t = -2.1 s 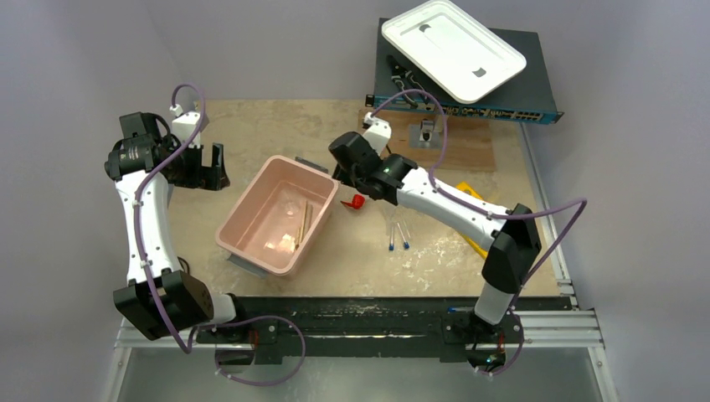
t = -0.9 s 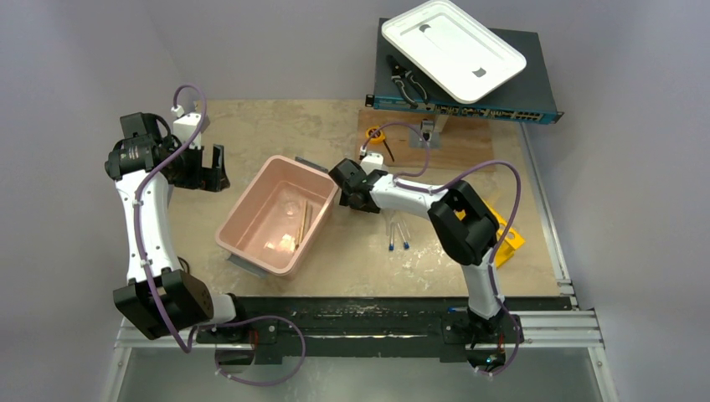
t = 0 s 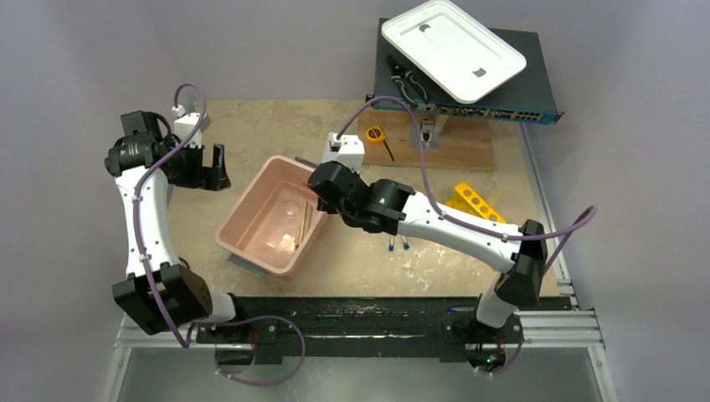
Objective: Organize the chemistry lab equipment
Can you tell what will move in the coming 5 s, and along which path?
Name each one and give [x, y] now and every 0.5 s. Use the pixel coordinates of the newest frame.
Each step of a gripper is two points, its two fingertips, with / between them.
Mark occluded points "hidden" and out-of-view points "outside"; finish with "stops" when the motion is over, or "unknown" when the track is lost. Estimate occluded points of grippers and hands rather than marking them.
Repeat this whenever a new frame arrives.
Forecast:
wash bottle with red cap: hidden [283, 223] [279, 227] [270, 230] [270, 230] [270, 230] [270, 230] [270, 230] [258, 232] [257, 232] [278, 238]
wooden test tube clamp: [304, 223] [304, 223] [304, 223] [304, 223] [304, 223] [304, 223] [304, 223] [304, 223] [294, 227] [293, 228] [313, 235]
robot's left gripper: [197, 178]/[230, 183] [196, 177]/[229, 182] [196, 178]/[229, 182] [196, 178]/[229, 182] [196, 178]/[229, 182] [196, 178]/[229, 183] [196, 178]/[229, 183] [196, 178]/[229, 183] [196, 178]/[229, 183] [196, 186]/[229, 191] [207, 205]/[237, 210]
robot's right gripper: [323, 192]/[334, 191] [278, 231]/[288, 227] [260, 235]/[283, 227] [354, 177]/[375, 177] [384, 206]/[408, 206] [380, 208]/[399, 207] [371, 209]/[383, 208] [352, 200]/[365, 199] [267, 195]/[281, 190] [265, 228]/[286, 219] [309, 201]/[328, 198]

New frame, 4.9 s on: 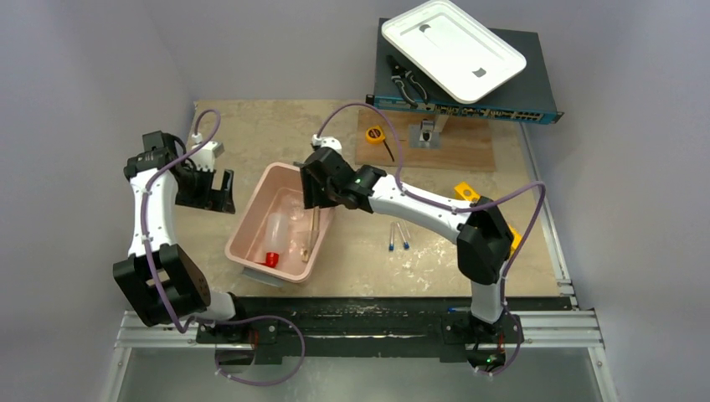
pink plastic bin: [280, 223] [291, 222] [296, 217] [296, 211] stops
wash bottle with red cap: [276, 239] [286, 235] [285, 225] [285, 218] stops
blue-capped test tube: [392, 235] [392, 235] [392, 235] [392, 235] [392, 235] [392, 235] [391, 235] [385, 235] [373, 235] stops
wooden test tube clamp: [312, 234] [322, 235] [325, 230] [327, 224] stops
robot's left gripper: [204, 205]/[234, 210] [232, 214]/[257, 226] [221, 201]/[249, 214] [229, 179]/[258, 192] [221, 165]/[254, 176] [211, 179]/[242, 179] [213, 192]/[244, 194] stops
robot's right gripper: [305, 202]/[324, 198] [312, 201]/[328, 199] [332, 198]/[346, 197] [346, 194]/[363, 193] [405, 206]/[420, 209] [400, 208]/[416, 211] [399, 214]/[408, 216] [406, 214]/[408, 214] [373, 178]/[375, 178] [318, 192]/[320, 192] [318, 179]/[336, 178]

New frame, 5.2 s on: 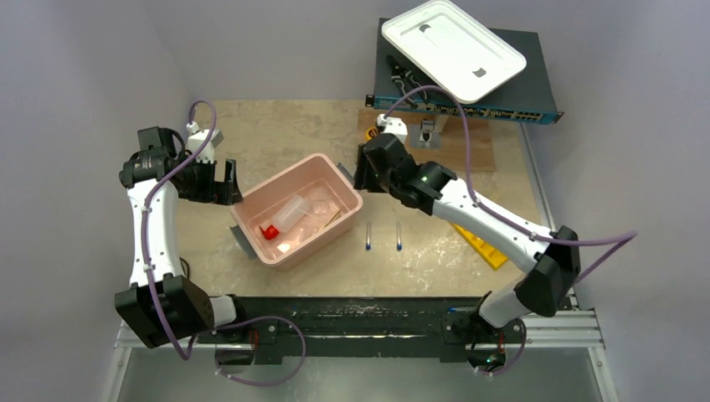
blue-capped test tube: [398, 235] [400, 235] [397, 235] [396, 235] hidden hidden [312, 222] stops
robot's right gripper: [355, 177]/[372, 178] [392, 235]/[407, 235] [391, 238]/[403, 239] [398, 230]/[400, 230] [322, 168]/[325, 167] [310, 207]/[312, 206] [299, 205]/[319, 198] [348, 201]/[369, 198] [368, 237]/[387, 235] [370, 237]/[382, 237] [387, 229]/[389, 229]

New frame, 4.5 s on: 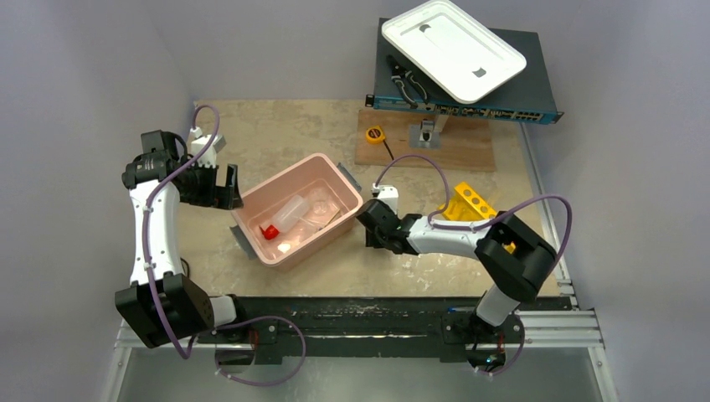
pink plastic bin: [297, 211] [297, 211] [297, 211] [297, 211] [297, 211] [299, 212] [305, 210] [314, 207] stops
wash bottle with red cap: [285, 217] [285, 217] [285, 217] [285, 217] [285, 217] [287, 217] [296, 213] [309, 208] stops
blue-capped test tube: hidden hidden hidden hidden [318, 210] [320, 212] [326, 217] [336, 223] stops
blue-capped test tube: [312, 223] [312, 223] [312, 223] [312, 223] [312, 223] [313, 224] [319, 226] [329, 226] stops
wooden test tube clamp: [328, 223] [328, 223] [328, 223] [328, 223] [328, 223] [330, 224] [335, 228] [342, 233] stops
robot's left gripper: [211, 199]/[242, 204] [211, 200]/[242, 205] [215, 210]/[246, 215] [222, 224]/[250, 227] [217, 223]/[239, 227] [214, 226]/[236, 230] [228, 207]/[249, 214] [228, 204]/[252, 212] [216, 183]/[249, 195] [217, 188]/[249, 200] [217, 189]/[249, 201]
robot's right gripper: [370, 237]/[381, 236] [389, 226]/[391, 226] [350, 162]/[353, 162] [312, 199]/[331, 191] [327, 178]/[346, 171] [341, 188]/[351, 184] [361, 202]/[367, 201] [358, 206]/[379, 207] [392, 113]/[426, 126] [455, 86]/[481, 111] [460, 79]/[478, 107]

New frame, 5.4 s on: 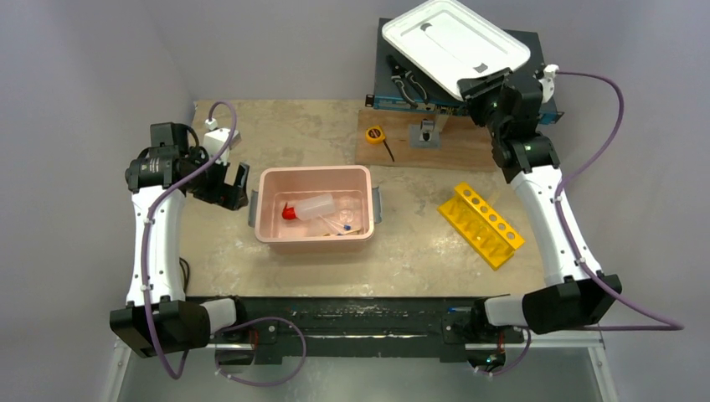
white bin lid: [456, 48] [421, 43] [327, 91] [299, 142] [287, 143] [284, 158] [285, 165] [282, 147] [247, 123] [237, 104] [248, 110]
robot's left gripper: [215, 189]/[247, 201] [216, 188]/[248, 200] [226, 135]/[254, 165] [239, 135]/[262, 180] [230, 116]/[256, 161] [235, 128]/[255, 173] [245, 156]/[247, 162] [236, 150]/[239, 155] [227, 123]/[230, 128] [216, 112]/[219, 116] [227, 118]/[230, 121]
robot's right gripper: [462, 82]/[467, 93] [448, 80]/[451, 83] [363, 118]/[367, 116] [350, 159]/[354, 154] [343, 163]/[346, 157] [340, 170]/[342, 163] [328, 172]/[330, 165] [320, 149]/[348, 119] [321, 118]/[348, 116] [301, 105]/[320, 112] [289, 110]/[299, 116]

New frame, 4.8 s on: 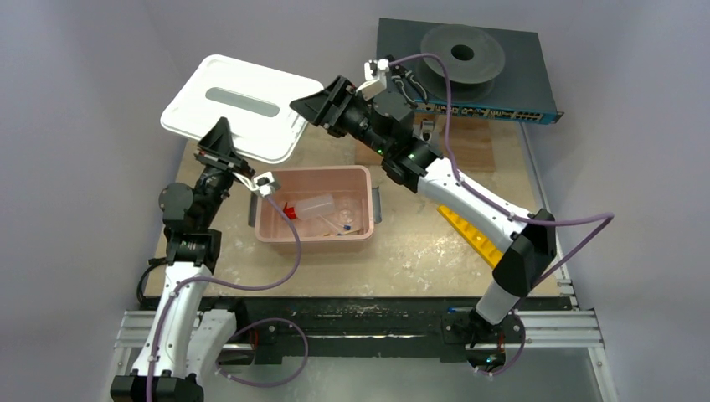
white bin lid: [242, 108] [257, 114] [319, 135] [325, 163] [321, 183] [313, 193] [313, 201] stops
robot's left gripper: [225, 118]/[228, 121] [227, 115]/[244, 142] [226, 142]/[250, 181] [229, 163]/[257, 192] [226, 170]/[256, 195] [227, 174]/[256, 198] [226, 184]/[254, 206] [226, 182]/[253, 206] [228, 180]/[256, 205] [231, 163]/[260, 179] [238, 179]/[266, 193]
robot's right gripper: [291, 103]/[306, 111] [294, 109]/[296, 110] [348, 131]/[350, 133] [360, 164]/[361, 165] [357, 174]/[358, 176] [350, 183]/[351, 185] [349, 198]/[359, 207] [358, 193]/[378, 200] [373, 189]/[389, 192] [360, 190]/[377, 191] [361, 192]/[378, 194]

